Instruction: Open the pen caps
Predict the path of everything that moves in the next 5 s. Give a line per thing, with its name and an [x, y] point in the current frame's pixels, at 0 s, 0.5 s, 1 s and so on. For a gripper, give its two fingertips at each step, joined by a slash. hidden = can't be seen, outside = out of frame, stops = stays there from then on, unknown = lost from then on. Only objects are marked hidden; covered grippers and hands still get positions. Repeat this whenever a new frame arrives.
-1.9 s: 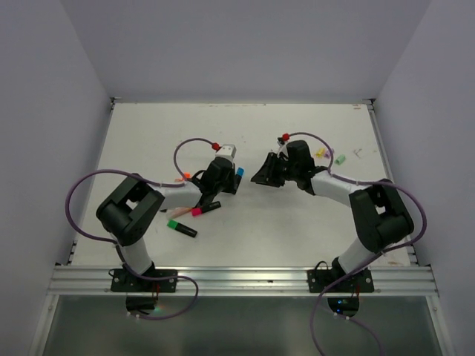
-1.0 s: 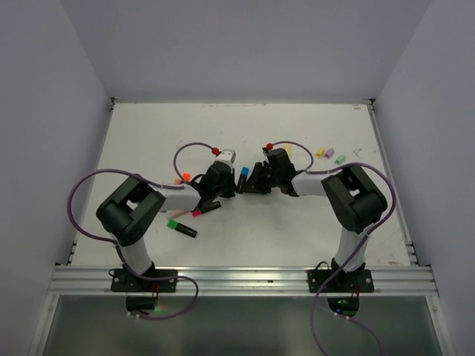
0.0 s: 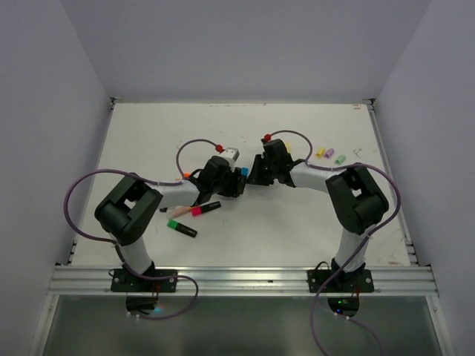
black highlighter body with blue tip: [242, 183] hidden hidden hidden hidden [233, 197] [232, 199] [232, 198] stops
blue cap: [244, 171] hidden hidden hidden hidden [237, 185] [237, 188] [238, 188] [238, 187] [238, 186] [239, 183]
robot's left gripper: [231, 186]/[242, 189] [236, 182]/[247, 185] [235, 180]/[245, 183] [234, 176]/[244, 177] [236, 179]/[241, 180] [233, 188]/[238, 189] [230, 196]/[235, 197] [231, 193]/[236, 195] [233, 192]/[238, 194] [229, 194]/[239, 197] [233, 196]/[237, 197]
robot's right gripper: [247, 181]/[249, 182] [245, 182]/[246, 182] [248, 179]/[250, 180] [259, 168]/[261, 168] [263, 169]/[265, 169] [249, 176]/[258, 177] [239, 178]/[248, 180] [237, 182]/[245, 185] [234, 182]/[239, 184] [236, 185]/[237, 185] [236, 179]/[237, 179]

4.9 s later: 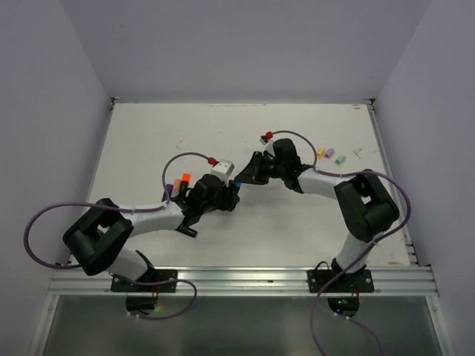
black highlighter body with blue tip: [234, 197] [238, 192] [239, 195] [239, 198] [254, 174] [259, 166] [261, 160] [264, 164] [264, 165] hidden hidden
blue cap: [238, 184] [243, 181] [267, 162] [290, 145] [330, 156] [343, 171] stops
robot's left gripper: [230, 195]/[238, 198] [238, 194]/[243, 196] [246, 187]/[250, 189] [236, 203]/[241, 205] [253, 179]/[257, 180] [256, 169]/[261, 170] [261, 163]/[266, 164] [260, 165]/[270, 166] [230, 160]/[253, 161] [198, 186]/[221, 181] [196, 220]/[214, 211]
robot's right gripper: [236, 179]/[237, 180] [243, 176]/[244, 176] [253, 168]/[255, 169] [290, 141]/[291, 143] [331, 153]/[333, 155] [344, 169]/[346, 171] [346, 167]/[348, 169] [341, 162]/[352, 172] [321, 142]/[341, 154] [253, 171]/[274, 169] [239, 182]/[257, 180]

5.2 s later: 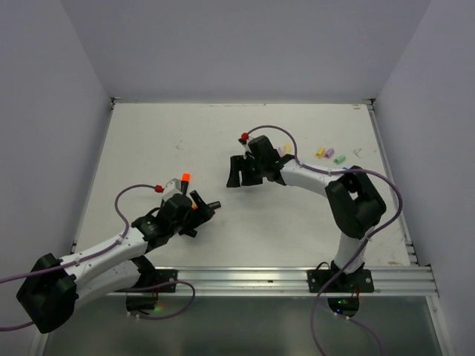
black highlighter body with pink tip: [209, 208] [209, 208] [213, 210] [216, 208] [220, 208] hidden hidden [227, 214] [229, 213] stops
robot's left gripper: [195, 222]/[213, 211] [196, 220]/[208, 213] [201, 210]/[211, 203] [208, 204]/[219, 198] [215, 205]/[232, 200] [217, 212]/[230, 209] [217, 213]/[223, 211] [217, 217]/[223, 218] [224, 215]/[230, 216] stops
robot's right gripper: [228, 185]/[241, 183] [218, 197]/[220, 196] [220, 207]/[221, 207] [238, 201]/[239, 201] [276, 174]/[277, 174] [282, 171]/[284, 171] [281, 175]/[284, 175] [253, 179]/[269, 178] [235, 193]/[245, 194] [228, 196]/[233, 197] [228, 195]/[230, 196]

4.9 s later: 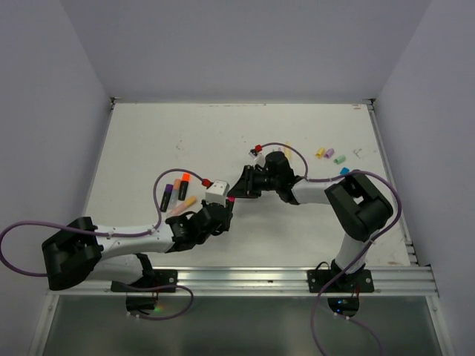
black highlighter body with pink tip: [229, 210] [231, 208] [235, 203] [242, 198] [240, 197] [239, 193] [240, 192] [241, 183] [255, 166] [261, 170] [251, 187]
pink cap: [231, 198] [233, 196] [241, 192] [250, 188] [247, 187] hidden [246, 182] [247, 172] [261, 155] hidden [255, 174]
robot's left gripper: [225, 212]/[231, 213] [220, 211]/[238, 214] [238, 207]/[243, 209] [245, 209]/[250, 211] [241, 200]/[246, 203] [241, 196]/[247, 198] [242, 196]/[247, 198] [241, 191]/[247, 193] [243, 207]/[243, 207] [229, 183]/[243, 191] [247, 197]/[252, 207]
robot's right gripper: [228, 195]/[230, 196] [228, 193]/[230, 194] [239, 184]/[242, 184] [276, 152]/[276, 152] [246, 175]/[255, 180] [240, 180]/[242, 181] [242, 178]/[244, 179] [241, 171]/[242, 172] [270, 132]/[271, 133] [265, 155]/[267, 156] [248, 175]/[249, 175]

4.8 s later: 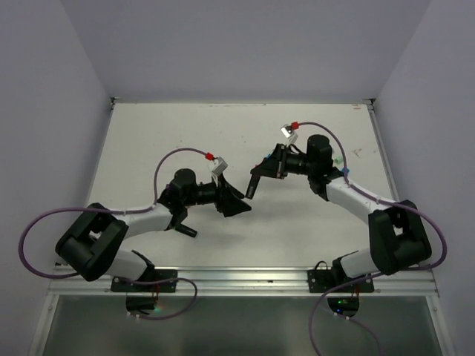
black highlighter body with pink tip: [252, 186] [247, 190] [241, 185] [250, 175] [259, 173] [256, 173] [244, 153] [252, 160] stops
pink cap: [257, 173] [250, 176] hidden hidden hidden [338, 180] [350, 184] [348, 182] [346, 180] hidden hidden
robot's left gripper: [244, 196]/[251, 207] [251, 199]/[252, 202] [244, 195]/[245, 196] [250, 193]/[251, 193] [261, 178]/[262, 178] [260, 186]/[261, 186] [245, 161]/[247, 161] [247, 165]/[253, 165] [241, 157]/[254, 158] [196, 179]/[218, 178] [177, 187]/[200, 184]
robot's right gripper: [252, 171]/[253, 171] [245, 178]/[246, 178] [245, 168]/[247, 168] [280, 155]/[282, 156] [320, 172]/[324, 174] [336, 179]/[339, 181] [350, 184]/[353, 186] [344, 178]/[353, 185] [343, 163]/[359, 173] [288, 160]/[306, 164] [274, 171]/[291, 172]

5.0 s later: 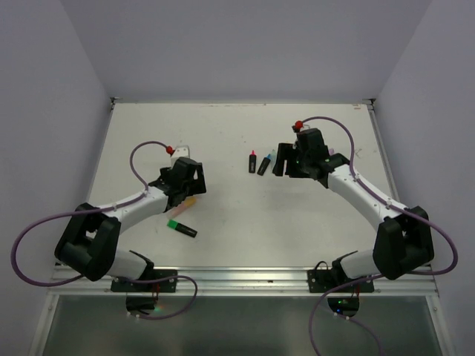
black highlighter body with orange tip: hidden hidden hidden hidden [220, 179] [228, 183] [232, 187] [234, 191] [233, 188] [236, 188] [254, 184]
bright orange cap: hidden hidden hidden [199, 173] [218, 168] [231, 171] [236, 176] [237, 180] [237, 177] [244, 173] [295, 168]
robot's left gripper: [177, 187]/[200, 184] [180, 191]/[201, 189] [184, 188]/[199, 186] [193, 184]/[197, 183] [214, 179]/[218, 179] [228, 186]/[232, 187] [232, 189]/[236, 190] [227, 187]/[242, 191] [236, 188]/[241, 189] [235, 192]/[240, 193] [254, 189]/[259, 191]
robot's right gripper: [274, 171]/[291, 172] [273, 171]/[290, 172] [273, 171]/[290, 171] [272, 170]/[289, 171] [243, 175]/[254, 177] [232, 178]/[240, 179] [231, 175]/[237, 177] [232, 175]/[234, 176] [232, 171]/[234, 172] [239, 170]/[241, 171] [295, 161]/[298, 163]

